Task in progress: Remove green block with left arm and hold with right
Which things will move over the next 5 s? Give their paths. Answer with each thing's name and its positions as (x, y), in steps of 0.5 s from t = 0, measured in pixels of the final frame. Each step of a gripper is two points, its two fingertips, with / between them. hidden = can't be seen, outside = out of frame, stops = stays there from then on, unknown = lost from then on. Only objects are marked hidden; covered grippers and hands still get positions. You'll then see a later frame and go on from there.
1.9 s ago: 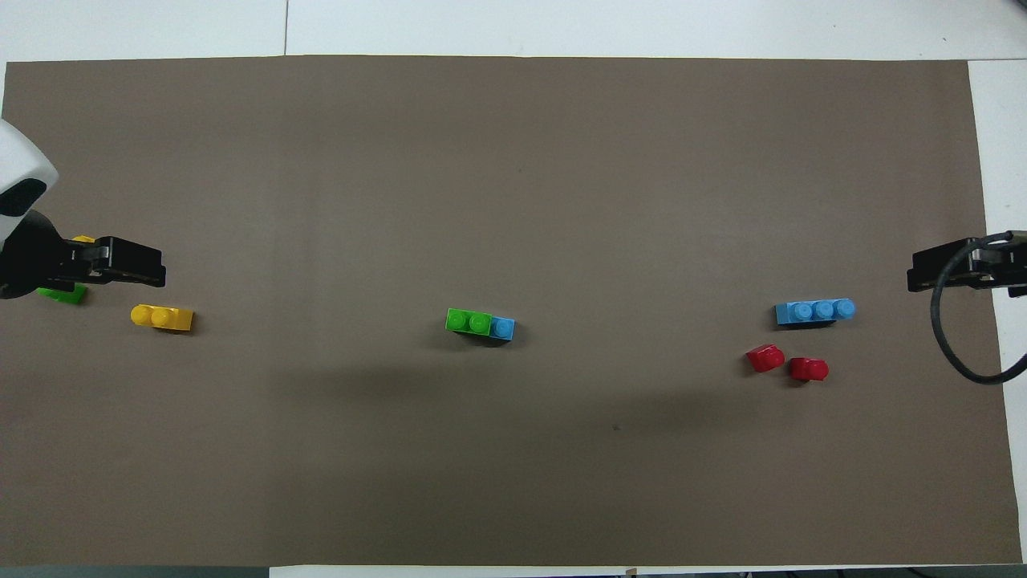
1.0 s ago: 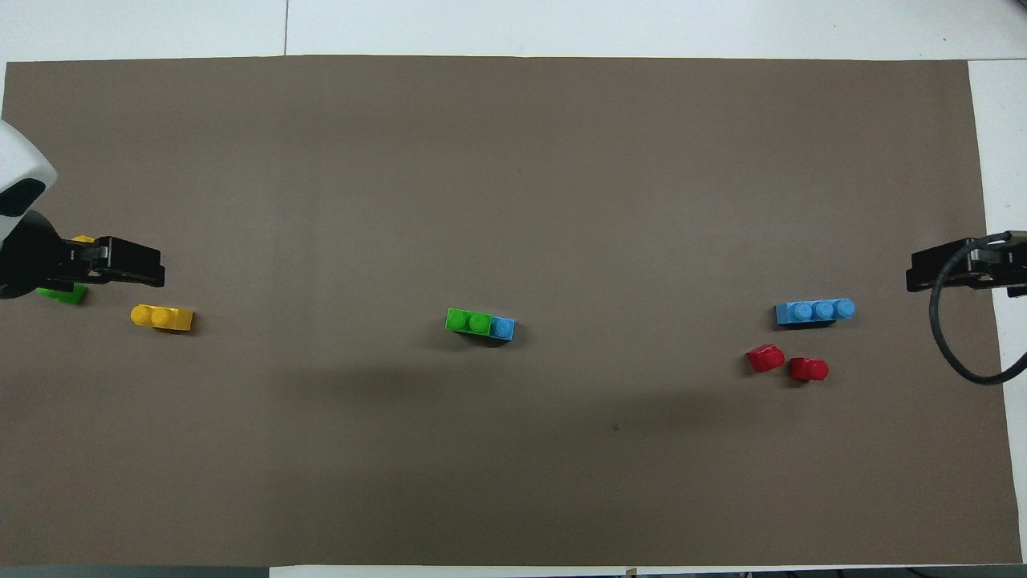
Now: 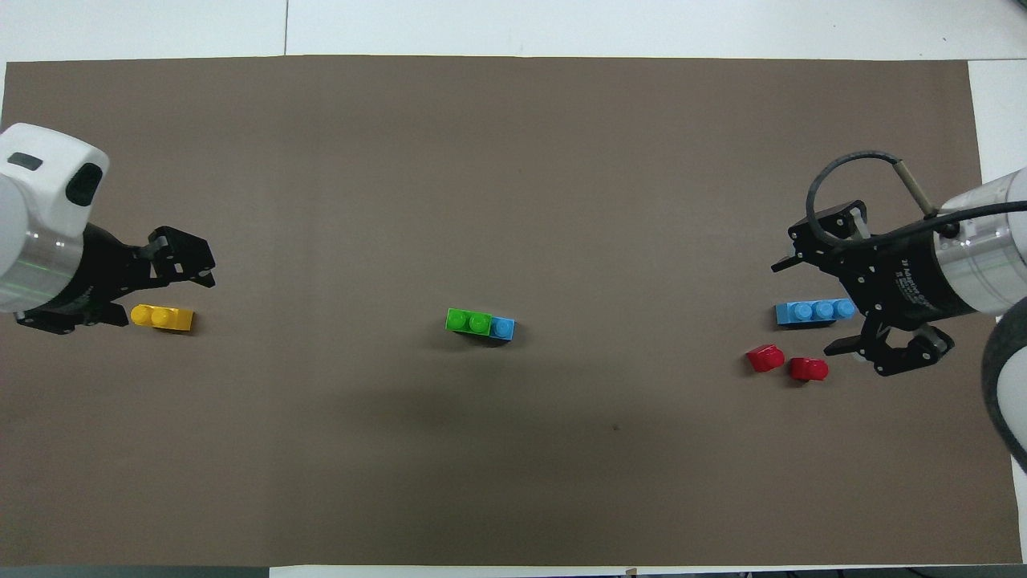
robot's left gripper: (195, 276)/(114, 309) (272, 284)/(213, 346) (342, 284)/(320, 361) (403, 294)/(401, 367) (434, 283)/(438, 349) (444, 286)/(448, 349) (445, 288)/(450, 349) stops
robot's right gripper: (830, 344)/(780, 269) (728, 350)/(701, 271) (655, 346)/(645, 272) (602, 338)/(600, 268) (576, 348)/(576, 281) (543, 360)/(546, 296) (534, 362)/(539, 299) (529, 365)/(534, 303) (527, 366)/(533, 306) (520, 368)/(526, 311) (513, 365)/(518, 309)

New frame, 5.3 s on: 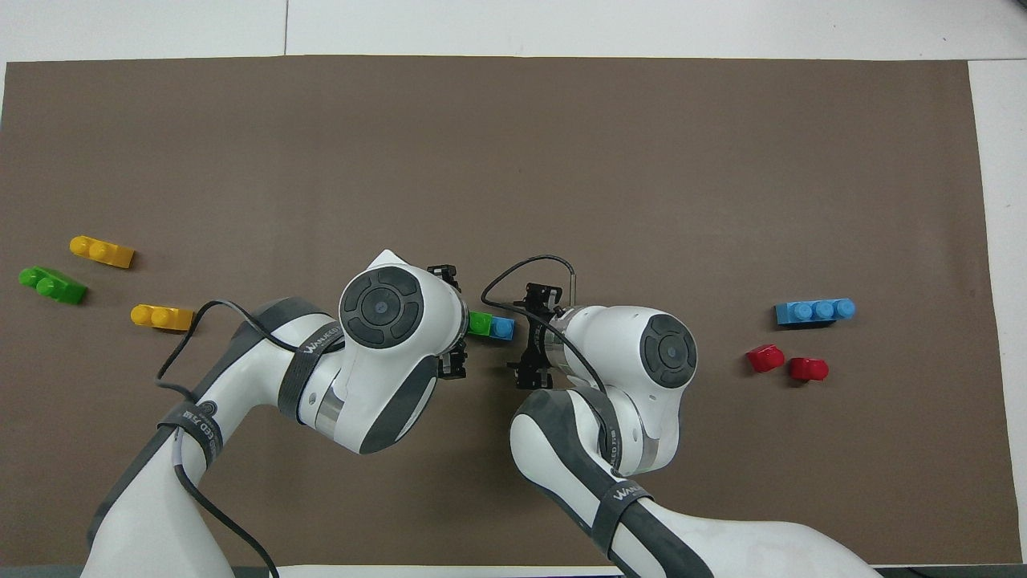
green block: (470, 323) (470, 323) (470, 324) (470, 323) (470, 321) (455, 314) (406, 299) (325, 287) (227, 273) (192, 260) (194, 252)
long blue block: (481, 326) (481, 326) (481, 327) (482, 326) (483, 324) (483, 322) (487, 321) (532, 301) (671, 262) (755, 260) (755, 267)
robot's left gripper: (451, 292)/(456, 350) (451, 292)/(456, 350) (451, 291)/(457, 349) (452, 294)/(458, 342) (457, 307)/(459, 330) (447, 298)/(450, 321) (391, 288)/(393, 312) (295, 265)/(290, 289) (206, 257)/(193, 278) (190, 239)/(178, 259) (194, 234)/(183, 253)
robot's right gripper: (512, 362)/(518, 307) (502, 358)/(509, 303) (501, 337)/(503, 316) (501, 336)/(503, 316) (502, 334)/(504, 313) (502, 333)/(504, 312) (503, 333)/(504, 313) (572, 301)/(572, 280) (715, 265)/(712, 243) (772, 275)/(769, 254) (768, 277)/(765, 256)

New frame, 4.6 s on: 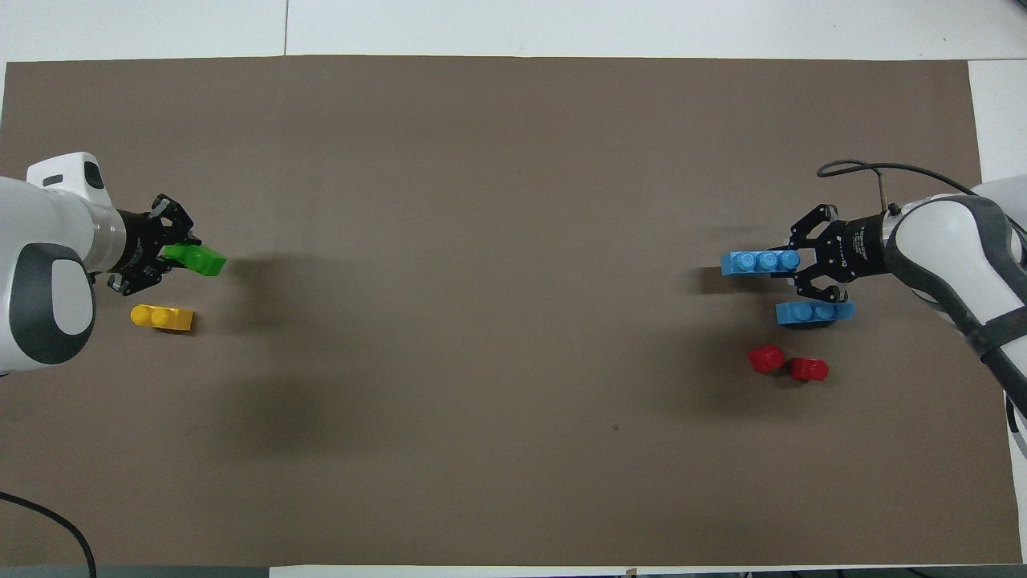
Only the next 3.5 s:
long blue block: (761, 262) (753, 269) (746, 275) stops
robot's left gripper: (191, 239)/(180, 258) (194, 232)/(184, 250) (191, 227)/(181, 245) (194, 211)/(169, 256) (186, 204)/(153, 253) (177, 237)/(117, 271) (169, 284)/(91, 302) (143, 270)/(56, 281)
robot's right gripper: (770, 275)/(768, 254) (768, 277)/(765, 257) (758, 286)/(756, 266) (760, 292)/(756, 260) (771, 276)/(764, 234) (806, 275)/(790, 218) (868, 250)/(824, 190) (922, 242)/(853, 205)

